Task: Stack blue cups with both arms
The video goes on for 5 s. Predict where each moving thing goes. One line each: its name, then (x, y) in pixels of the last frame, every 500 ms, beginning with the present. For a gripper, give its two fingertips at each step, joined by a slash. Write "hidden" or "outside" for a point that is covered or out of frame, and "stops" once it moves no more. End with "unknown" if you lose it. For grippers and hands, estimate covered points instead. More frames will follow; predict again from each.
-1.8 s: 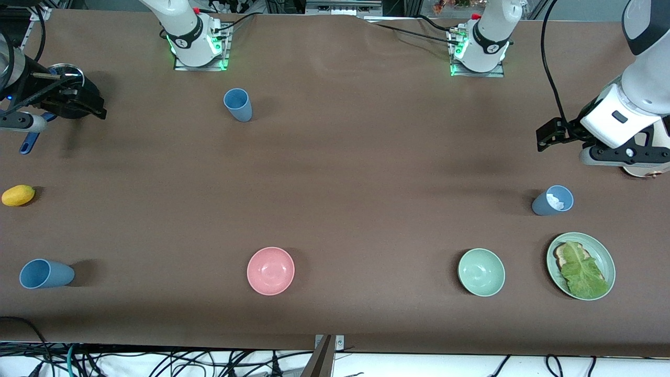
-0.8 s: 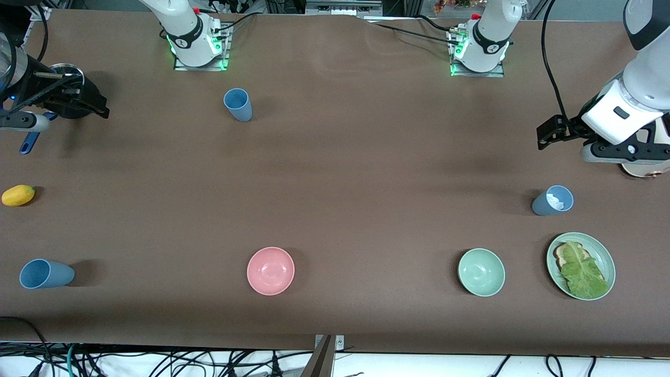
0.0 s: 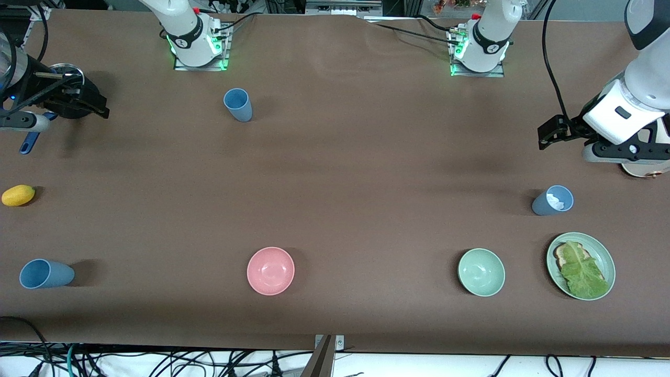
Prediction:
blue cup with white contents: (553, 200) (553, 200) (553, 200) (553, 200) (553, 200) (553, 200) (553, 200) (553, 200) (551, 199) (526, 203) (442, 189)
robot's left gripper: (542, 145)/(584, 147) (542, 143)/(583, 145) (542, 143)/(584, 145) (542, 143)/(584, 144) (542, 142)/(584, 144) (546, 163)/(584, 162) (572, 195)/(606, 199) (565, 196)/(590, 201) (565, 196)/(569, 197) (555, 206)/(555, 206) (454, 190)/(454, 190)

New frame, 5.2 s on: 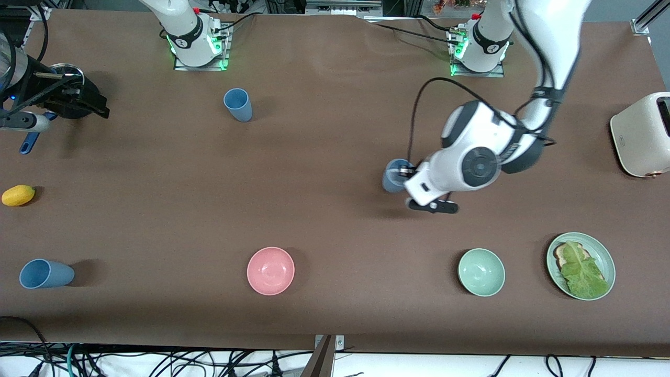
blue cup with white contents: (397, 176) (362, 174) (356, 174) stops
robot's left gripper: (412, 174)/(412, 174) (370, 168)/(370, 168) (361, 171)/(378, 171) (412, 175)/(448, 175) (504, 164)/(545, 169) (547, 143)/(591, 145) (533, 130)/(574, 133) stops
robot's right gripper: (66, 111)/(107, 115) (67, 111)/(107, 115) (67, 111)/(107, 115) (67, 109)/(107, 112) (96, 124)/(134, 124) (136, 113)/(173, 111) (172, 92)/(205, 90) (195, 103)/(225, 100) (201, 108)/(228, 105) (202, 106)/(229, 104) (211, 108)/(236, 105)

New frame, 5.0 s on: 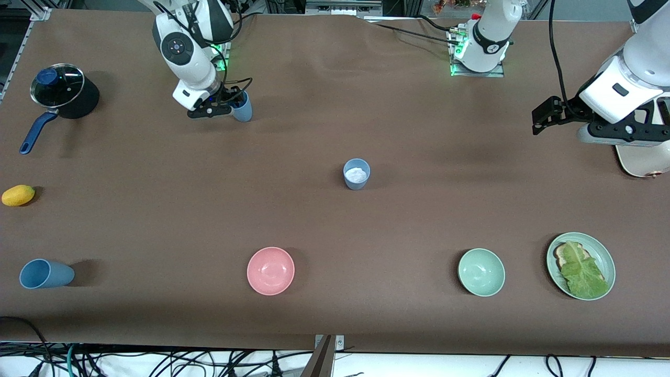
empty blue cup: (238, 105) (238, 105) (238, 105) (242, 108) (251, 115) (296, 125) (348, 129) (354, 144) (357, 153) (359, 158) (360, 163)
robot's right gripper: (212, 108)/(237, 105) (221, 108)/(239, 106) (224, 110)/(230, 109) (229, 108)/(230, 108) (236, 117)/(238, 117) (283, 124)/(284, 124) (335, 123)/(337, 124) (339, 141)/(341, 141) (343, 146)/(344, 146) (345, 151)/(346, 152) (344, 156)/(345, 156)

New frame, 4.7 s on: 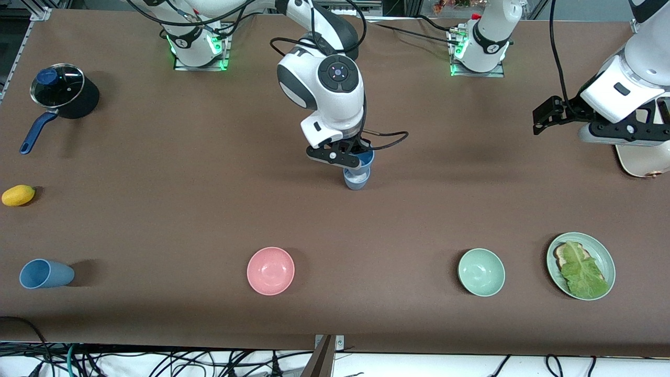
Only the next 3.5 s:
robot's right gripper: (345, 154)/(347, 154) (343, 156)/(345, 157) (343, 158)/(345, 158) (341, 157)/(350, 159) (321, 156)/(352, 164) (238, 182)/(272, 191) (140, 166)/(178, 173) (81, 116)/(119, 120)

